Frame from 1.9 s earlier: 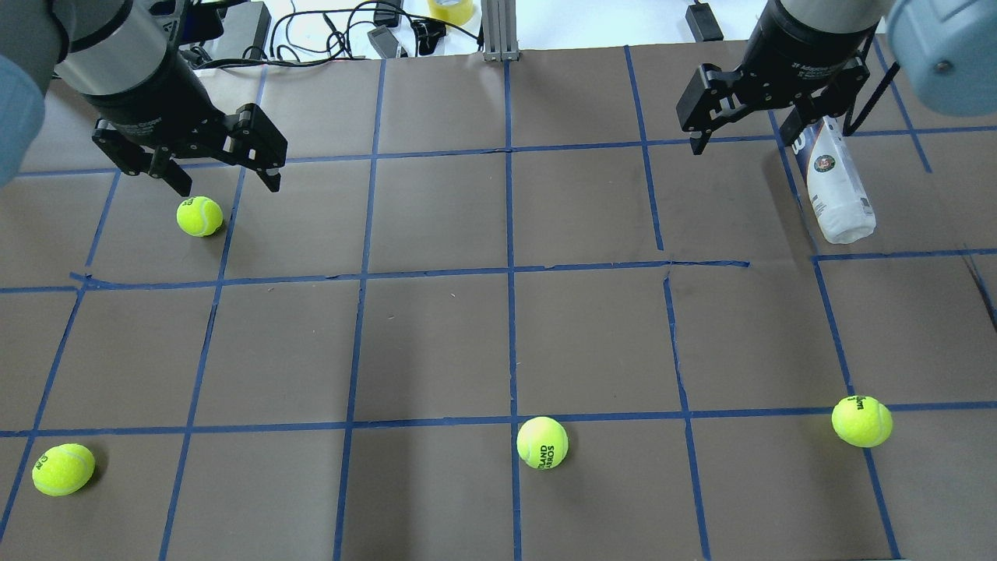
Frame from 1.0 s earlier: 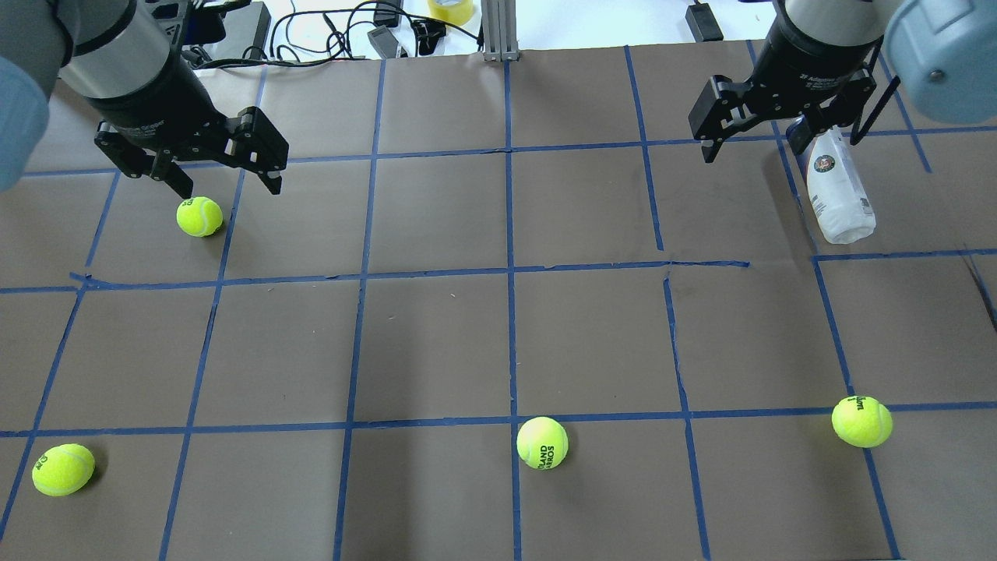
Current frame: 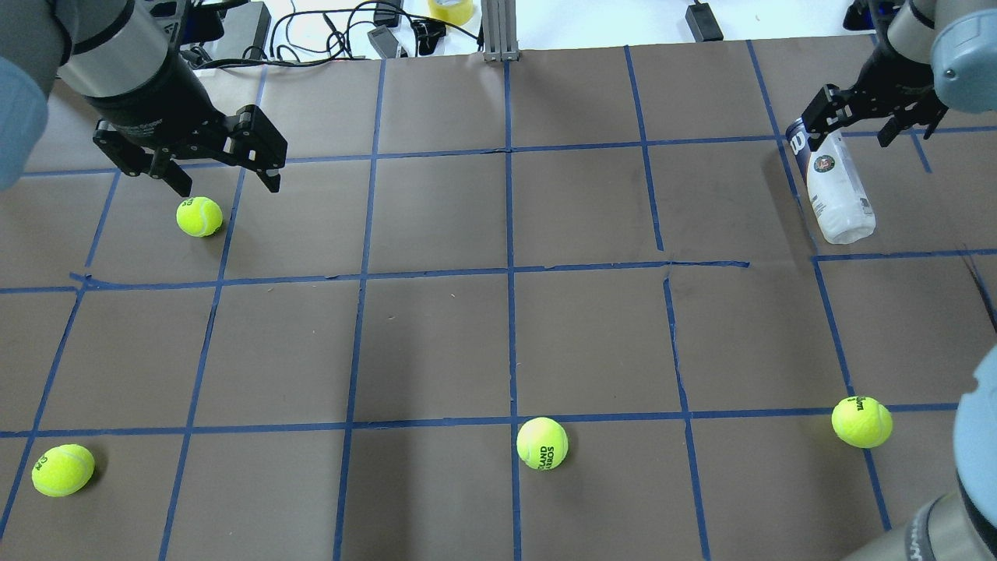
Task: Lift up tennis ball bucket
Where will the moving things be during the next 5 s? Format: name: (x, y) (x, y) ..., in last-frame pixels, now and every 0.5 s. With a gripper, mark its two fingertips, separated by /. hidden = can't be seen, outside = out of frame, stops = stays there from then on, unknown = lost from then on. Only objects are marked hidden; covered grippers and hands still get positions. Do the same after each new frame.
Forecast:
white and blue tennis ball can: (832, 178) (832, 178) (832, 177) (833, 174) (835, 170) (820, 155) (699, 152) (606, 174) (533, 203) (460, 233) (457, 232)
robot's left gripper: (193, 191)/(274, 186) (192, 190)/(273, 186) (191, 189)/(273, 184) (191, 188)/(272, 183) (191, 189)/(272, 184) (190, 188)/(271, 183) (189, 188)/(271, 183) (179, 185)/(260, 179) (139, 176)/(221, 166) (115, 168)/(198, 157) (115, 170)/(198, 158)
robot's right gripper: (813, 144)/(879, 141) (823, 157)/(881, 152) (807, 175)/(859, 171) (798, 187)/(847, 184) (806, 186)/(842, 183) (783, 165)/(815, 159) (672, 167)/(700, 152) (574, 190)/(590, 163) (501, 219)/(503, 185) (461, 253)/(454, 219) (455, 258)/(451, 224)

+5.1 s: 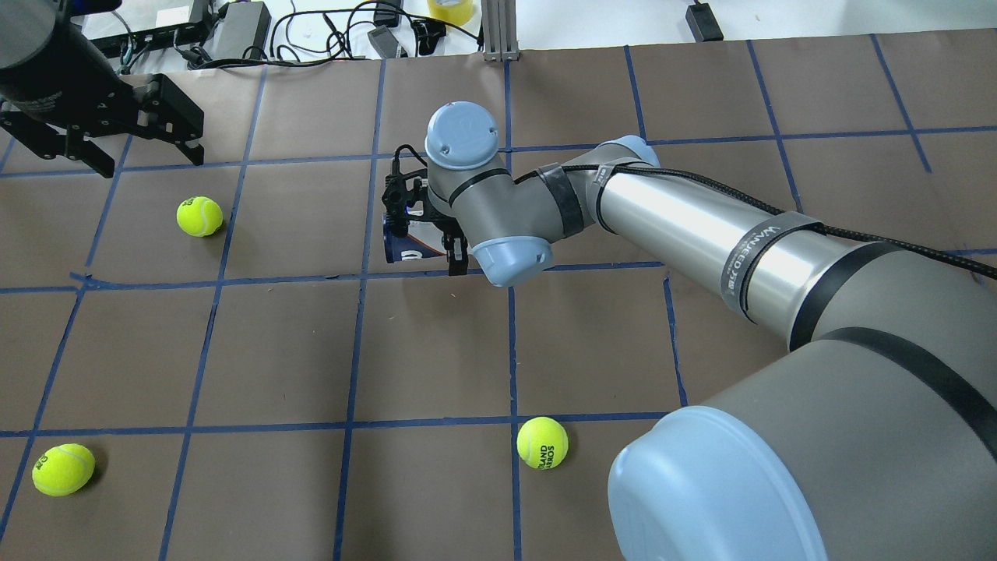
robot's left gripper: (115, 171)/(198, 159) (118, 172)/(201, 160) (121, 173)/(204, 162) (132, 176)/(213, 164) (170, 189)/(243, 179) (260, 180)/(315, 163) (326, 175)/(366, 149) (359, 192)/(392, 163) (380, 207)/(412, 178) (399, 219)/(429, 190) (411, 222)/(433, 198)
robot's right gripper: (455, 258)/(452, 224) (454, 262)/(453, 227) (461, 257)/(464, 208) (492, 217)/(504, 167) (578, 171)/(600, 122) (648, 157)/(684, 109) (701, 171)/(758, 128) (709, 171)/(780, 136) (705, 161)/(786, 141) stops

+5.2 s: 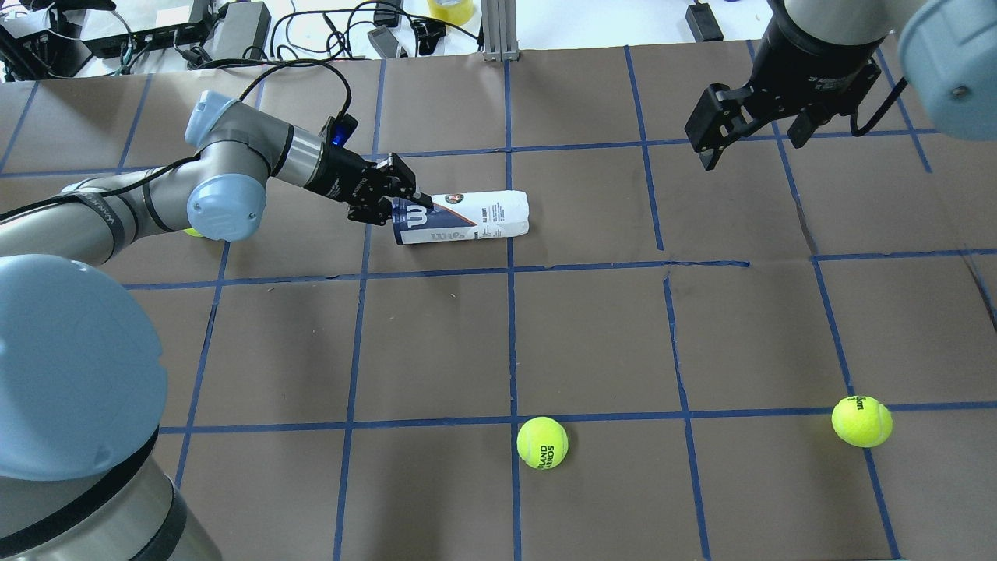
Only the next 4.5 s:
white and blue tennis ball can: (461, 217) (434, 181) (428, 165) (424, 151) (415, 161) (406, 170) stops
robot's left gripper: (420, 212)/(429, 203) (411, 161)/(411, 161) (421, 116)/(421, 116) (427, 126)/(427, 126) (427, 134)/(427, 134) (415, 137)/(450, 132) (385, 127)/(447, 117) (314, 117)/(385, 113) (203, 121)/(282, 121) (196, 159)/(273, 159)

